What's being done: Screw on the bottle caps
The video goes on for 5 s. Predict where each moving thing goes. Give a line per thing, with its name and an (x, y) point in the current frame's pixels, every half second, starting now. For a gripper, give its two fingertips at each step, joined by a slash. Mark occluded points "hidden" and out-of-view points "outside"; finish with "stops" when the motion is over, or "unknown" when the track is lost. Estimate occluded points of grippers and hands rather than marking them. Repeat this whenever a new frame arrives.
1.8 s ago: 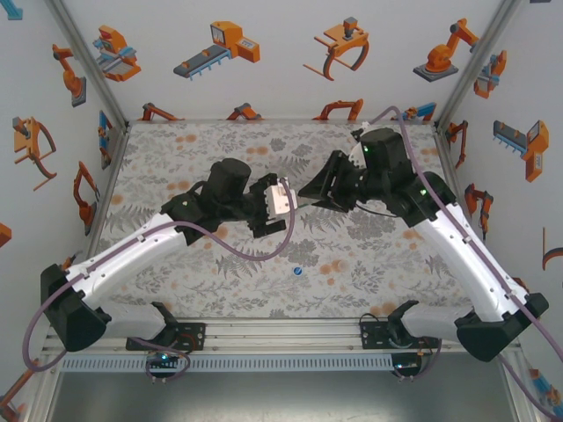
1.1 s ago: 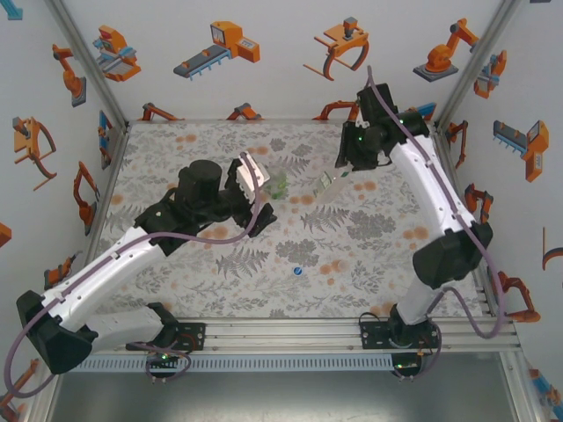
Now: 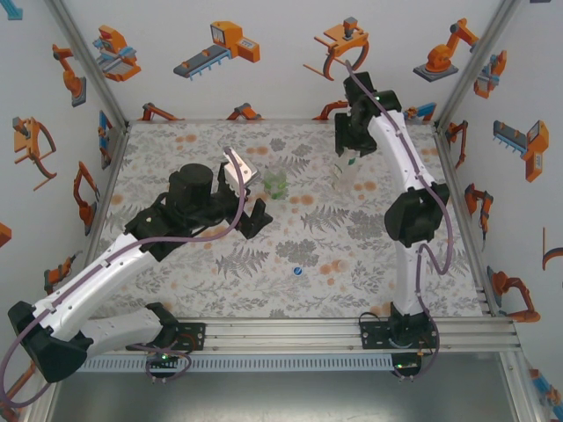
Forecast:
bottle with green label: (275, 184) (275, 184) (275, 184) (276, 185) (276, 187) (277, 190) (281, 200) (281, 203) (277, 197) (276, 197) (271, 195)
robot's left gripper: (257, 182)/(276, 205) (243, 174)/(266, 193) (224, 176)/(250, 189) (217, 179)/(244, 192) (217, 180)/(243, 193) (220, 183)/(245, 196) (245, 182)/(265, 204) (266, 179)/(281, 205) (276, 183)/(286, 203) (278, 188)/(285, 205) (274, 188)/(282, 204)
robot's right gripper: (342, 140)/(359, 140) (342, 129)/(359, 130) (286, 143)/(307, 139) (260, 158)/(285, 151) (258, 169)/(278, 163) (263, 174)/(279, 169) (275, 167)/(292, 167) (278, 173)/(291, 179) (273, 170)/(286, 179) (273, 171)/(286, 179) (283, 159)/(303, 166)

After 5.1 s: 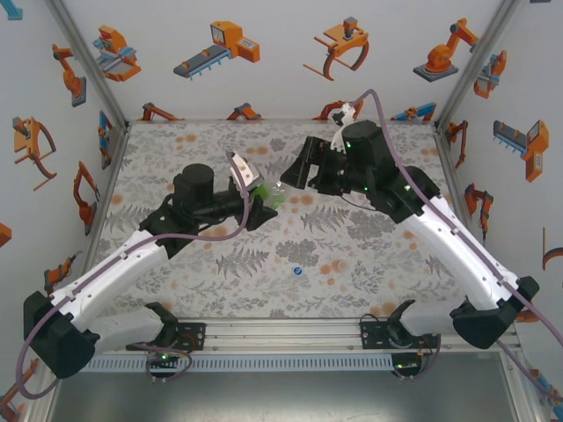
bottle with green label: (268, 195) (261, 186) (261, 186) (261, 186) (261, 186) (261, 186) (261, 186) (263, 190) (268, 204) (267, 213) (273, 222)
translucent bottle cap: (342, 266) (342, 266) (342, 266) (342, 266) hidden hidden hidden hidden hidden (312, 206) (307, 215)
robot's left gripper: (272, 187)/(281, 203) (263, 180)/(274, 195) (262, 180)/(273, 195) (262, 181)/(273, 195) (262, 181)/(273, 195) (262, 181)/(273, 195) (263, 181)/(274, 195) (265, 186)/(275, 201) (271, 198)/(277, 216) (270, 203)/(273, 224) (275, 215)/(275, 237)
robot's right gripper: (290, 159)/(312, 165) (315, 195)/(336, 197) (331, 244)/(349, 244) (337, 252)/(353, 254) (337, 252)/(349, 253) (336, 251)/(348, 252) (336, 250)/(347, 251) (335, 249)/(345, 250) (316, 204)/(327, 204) (308, 196)/(315, 187) (304, 212)/(306, 198)

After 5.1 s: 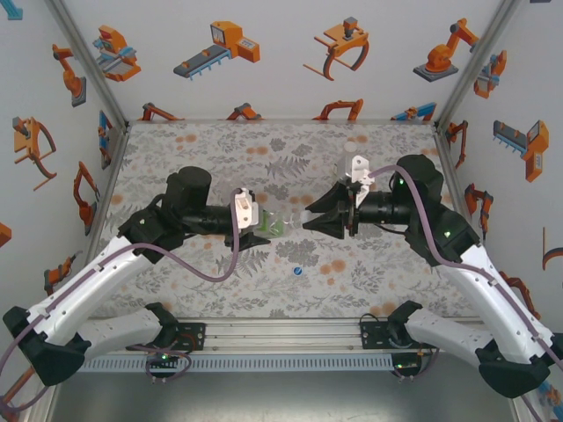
robot's right gripper: (303, 213)/(305, 199) (302, 215)/(303, 201) (302, 215)/(303, 201) (299, 215)/(300, 201) (298, 214)/(300, 200) (298, 199)/(303, 194) (311, 203)/(315, 213) (311, 198)/(321, 216) (319, 196)/(332, 190) (308, 226)/(310, 199) (302, 226)/(301, 204)

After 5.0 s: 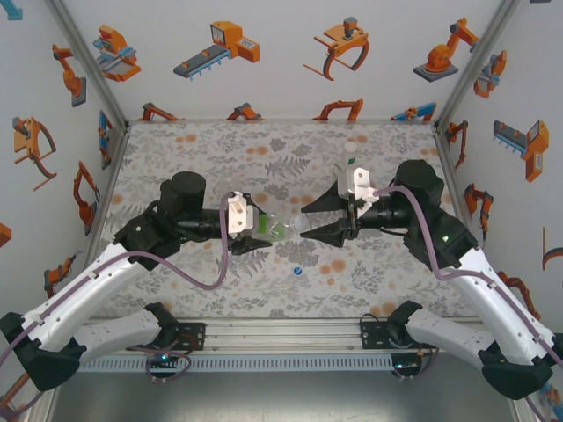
robot's left gripper: (276, 218)/(276, 241) (276, 219)/(276, 241) (274, 215)/(276, 237) (277, 218)/(279, 238) (280, 215)/(281, 235) (279, 218)/(280, 240) (278, 220)/(278, 242) (278, 220)/(277, 243) (277, 220)/(277, 243) (276, 214)/(278, 235) (278, 209)/(280, 231)
robot's right gripper: (302, 226)/(301, 204) (299, 224)/(298, 206) (297, 204)/(301, 194) (311, 201)/(315, 209) (308, 190)/(320, 202) (302, 209)/(312, 189) (301, 231)/(301, 206) (299, 230)/(298, 210) (298, 226)/(298, 210) (303, 201)/(309, 198) (310, 197)/(314, 202)

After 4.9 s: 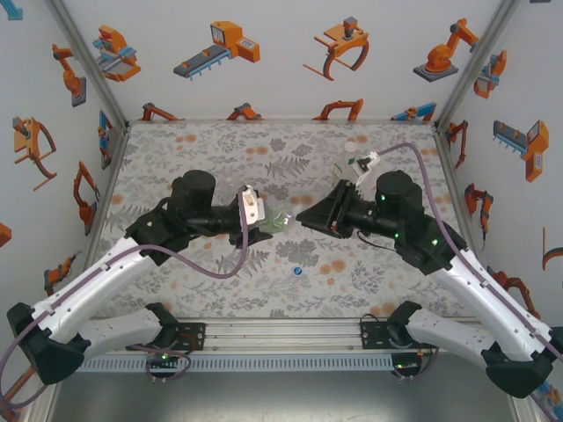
robot's left gripper: (277, 211)/(279, 232) (280, 213)/(281, 234) (279, 217)/(279, 239) (278, 218)/(278, 240) (278, 218)/(278, 240) (278, 216)/(278, 238) (277, 213)/(279, 234) (278, 211)/(280, 232) (277, 208)/(280, 228) (278, 209)/(281, 230) (280, 200)/(284, 230)
robot's right gripper: (307, 199)/(311, 204) (309, 193)/(319, 191) (302, 224)/(306, 199) (298, 221)/(300, 202) (298, 218)/(299, 205) (301, 202)/(306, 195) (304, 193)/(310, 197) (298, 188)/(308, 198) stops

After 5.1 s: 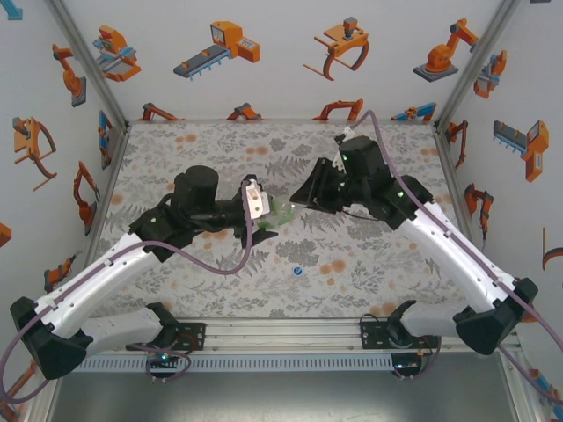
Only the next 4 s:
bottle with green label: (277, 213) (295, 194) (306, 183) (307, 179) stops
translucent bottle cap: (299, 204) hidden hidden hidden hidden (308, 163) stops
robot's left gripper: (280, 198)/(284, 229) (269, 179)/(283, 205) (248, 164)/(272, 178) (244, 168)/(268, 179) (243, 168)/(267, 179) (240, 167)/(264, 178) (235, 166)/(260, 176) (216, 168)/(243, 176) (198, 177)/(226, 185)
robot's right gripper: (299, 182)/(308, 187) (300, 160)/(312, 161) (303, 154)/(314, 152) (301, 154)/(312, 152) (300, 153)/(311, 151) (298, 147)/(313, 145) (298, 143)/(314, 141) (261, 172)/(275, 165) (232, 179)/(246, 161)

